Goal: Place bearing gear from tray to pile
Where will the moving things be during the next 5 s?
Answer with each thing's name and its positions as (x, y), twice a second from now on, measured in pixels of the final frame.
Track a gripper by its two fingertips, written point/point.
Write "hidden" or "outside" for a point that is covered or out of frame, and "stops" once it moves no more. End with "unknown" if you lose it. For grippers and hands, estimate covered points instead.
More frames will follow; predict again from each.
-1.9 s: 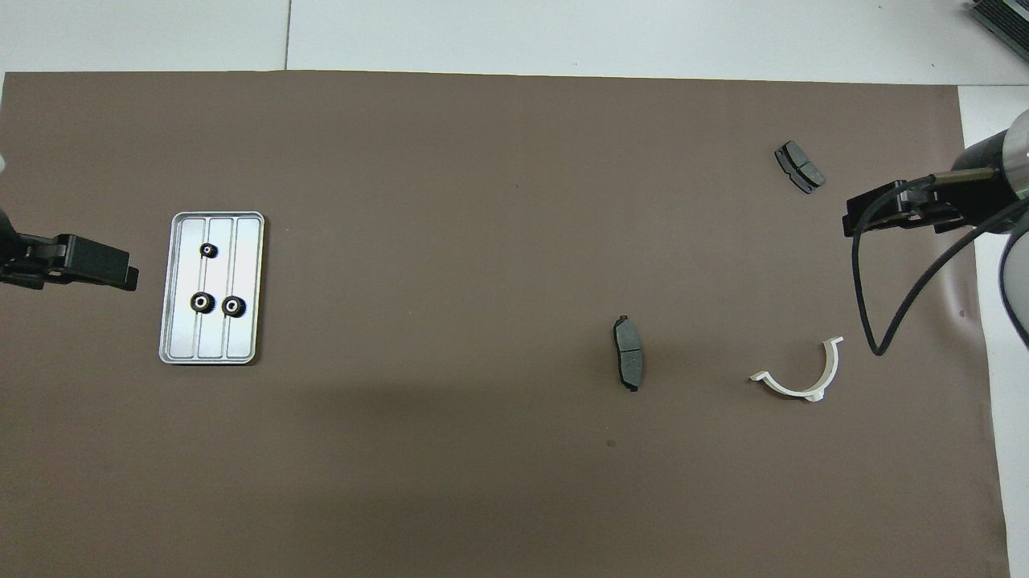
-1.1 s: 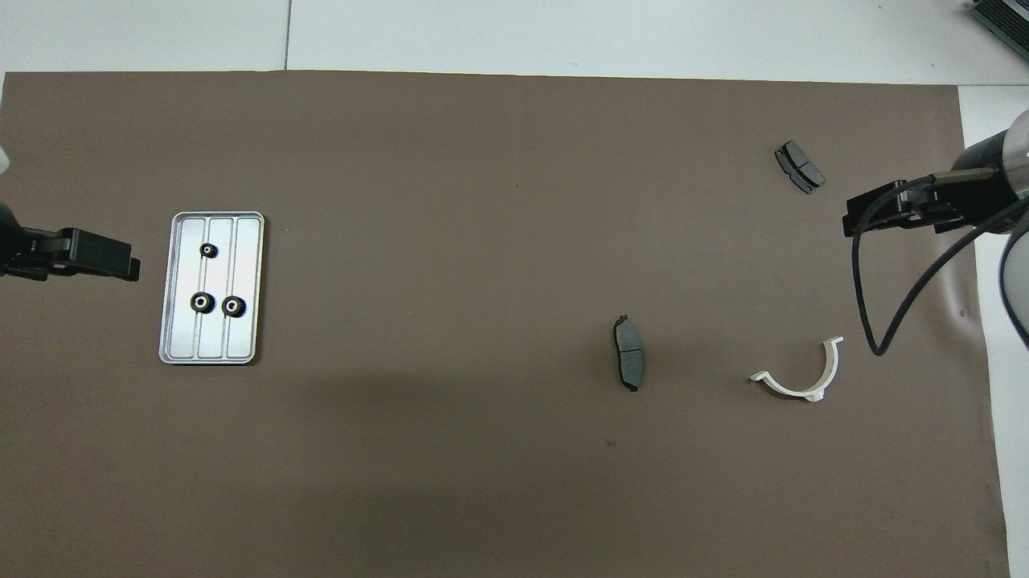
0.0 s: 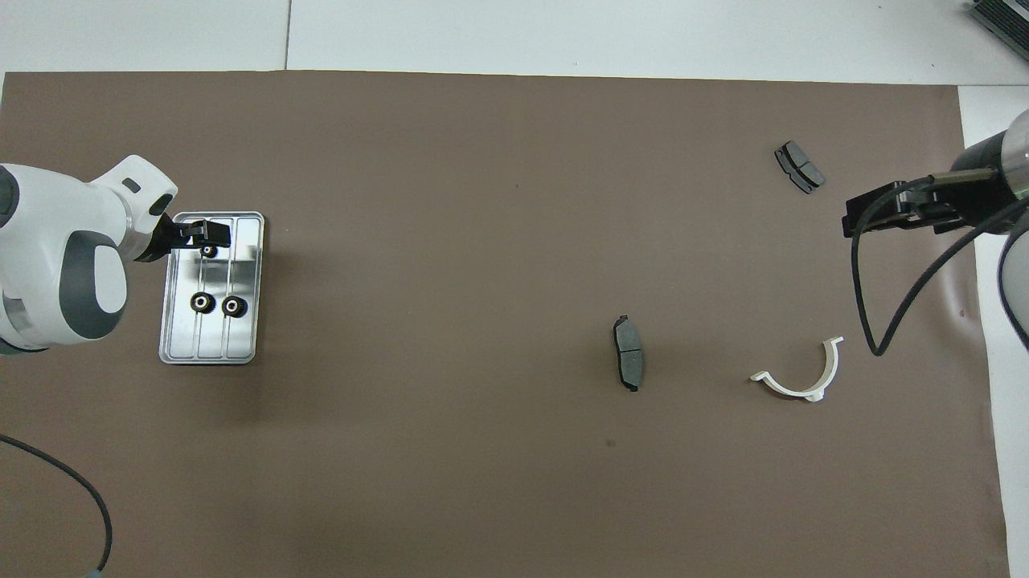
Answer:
small black bearing gear: (209, 250) (209, 250) (209, 250) (209, 248) (209, 236) (309, 208) (479, 218) hidden (495, 249) stops
robot's left gripper: (222, 238)/(167, 244) (224, 241)/(191, 245) (225, 244)/(194, 248) (214, 245)/(200, 246) (213, 237)/(198, 239) (373, 218)/(359, 223) (483, 227)/(471, 233) (501, 238)/(484, 245) (495, 231)/(445, 254) (334, 211)/(282, 247) (226, 251)/(173, 285)
robot's right gripper: (936, 222)/(851, 226) (936, 222)/(851, 226) (936, 223)/(850, 227) (936, 223)/(850, 227) (932, 224)/(847, 228) (927, 227)/(842, 231) (931, 236)/(846, 240) (932, 245)/(847, 249) (914, 245)/(831, 250) (784, 205)/(713, 215) (638, 197)/(574, 204)

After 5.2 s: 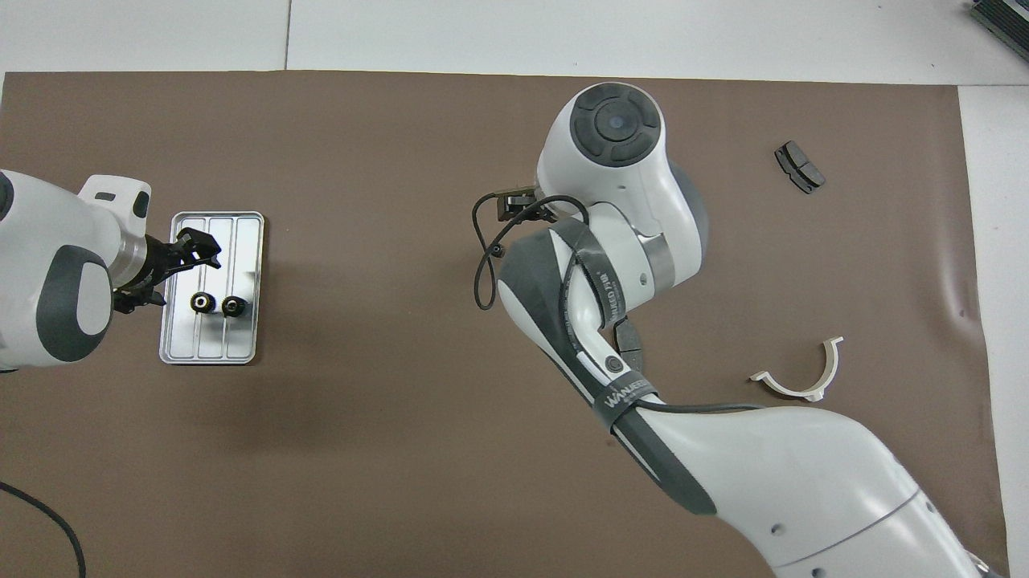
black bearing gear: (201, 302) (201, 302) (201, 302) (201, 302) (190, 284) (189, 261) (199, 249) (199, 250) (202, 250) (274, 242) (424, 227)
robot's left gripper: (211, 261)/(160, 295) (218, 286)/(184, 310) (212, 288)/(183, 309) (210, 293)/(190, 307) (204, 284)/(186, 296) (193, 239)/(171, 250) (208, 241)/(186, 251) (209, 242)/(187, 252) (210, 242)/(188, 252) (274, 228)/(252, 236) (457, 228)/(436, 237)
robot's right gripper: (584, 211)/(522, 215) (534, 218)/(478, 222) (534, 246)/(481, 252) (526, 264)/(473, 271) (522, 264)/(485, 268) (517, 252)/(481, 256) (515, 248)/(489, 251) (508, 248)/(492, 250) (507, 248)/(493, 250) (557, 223)/(543, 225) (695, 185)/(681, 190)

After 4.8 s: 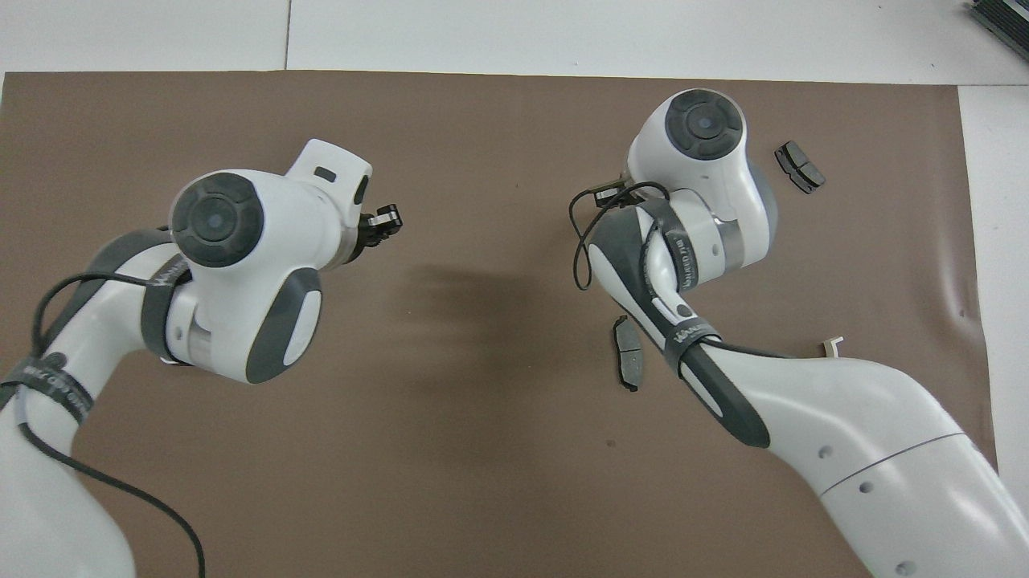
black bearing gear: (384, 230) (481, 223) hidden (521, 241) (521, 241) (521, 241) hidden hidden hidden hidden hidden
robot's left gripper: (379, 229)/(357, 237) (509, 222)/(490, 230) (534, 234)/(511, 244) (514, 212)/(463, 237) (363, 183)/(308, 221) (239, 212)/(186, 249) (230, 271)/(184, 304) (235, 287)/(202, 312) (236, 295)/(213, 313) (241, 294)/(218, 312) (238, 297)/(221, 310)
robot's right gripper: (636, 197)/(622, 200) (756, 182)/(742, 186) (802, 202)/(788, 206) (818, 218)/(798, 224) (808, 206)/(760, 218) (660, 212)/(610, 219) (555, 240)/(507, 244) (553, 231)/(509, 235) (542, 240)/(509, 243) (537, 239)/(517, 242) (626, 201)/(606, 205)

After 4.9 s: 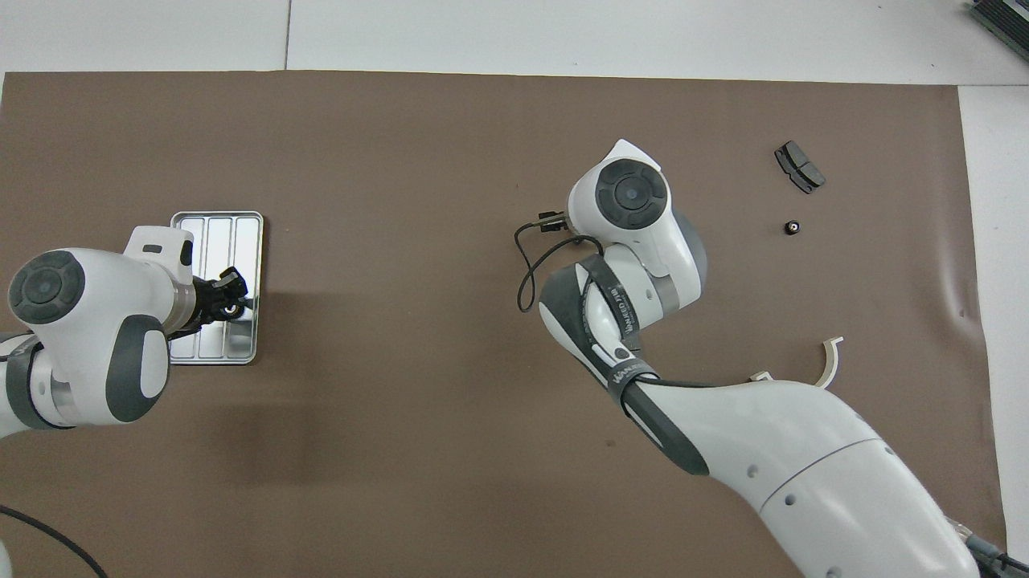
black bearing gear: (233, 307) (227, 283) (296, 239) hidden hidden hidden (510, 249) (510, 249) hidden hidden hidden
robot's left gripper: (238, 297)/(221, 310) (234, 271)/(215, 283) (363, 225)/(343, 237) (505, 223)/(487, 234) (525, 229)/(508, 239) (524, 240)/(499, 254) (513, 232)/(464, 258) (367, 213)/(305, 229) (225, 232)/(158, 231) (141, 234)/(63, 228) (146, 258)/(59, 246)
robot's right gripper: (593, 214)/(573, 218) (707, 183)/(686, 189) (766, 168)/(745, 176) (766, 161)/(740, 170) (759, 160)/(723, 172) (695, 174)/(659, 182) (645, 189)/(609, 195) (558, 217)/(521, 221) (524, 240)/(490, 245) (525, 244)/(503, 247) (546, 241)/(526, 243)

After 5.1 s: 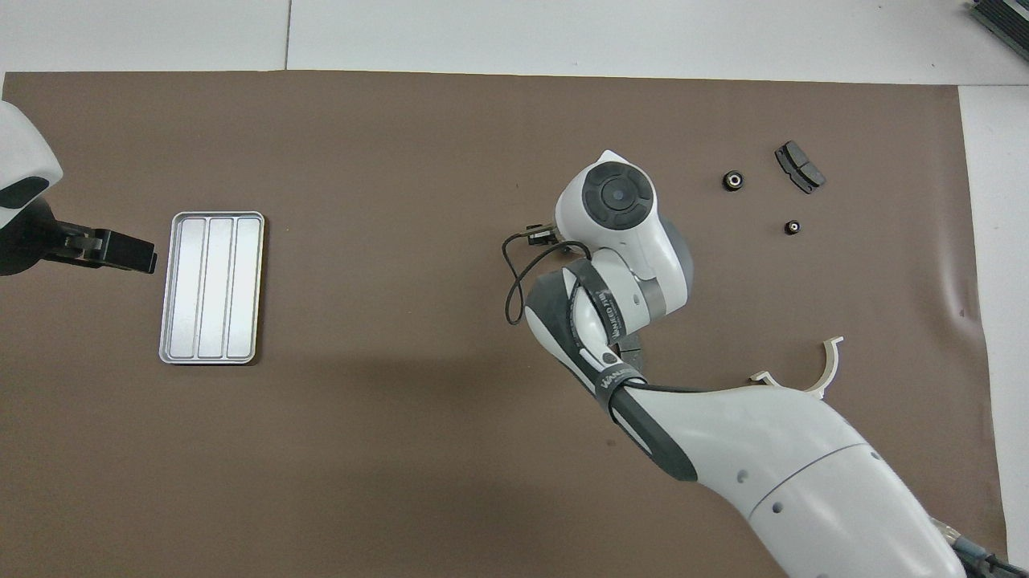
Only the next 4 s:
robot's left gripper: (146, 261)/(59, 250) (141, 269)/(55, 261) (121, 263)/(34, 261) stops
robot's right gripper: (575, 233)/(555, 236) (715, 208)/(694, 214) (756, 265)/(736, 270) (781, 274)/(737, 283) (829, 241)/(771, 253) (920, 245)/(845, 257) (1010, 244)/(926, 239) (994, 245)/(904, 243) (988, 244)/(900, 249)

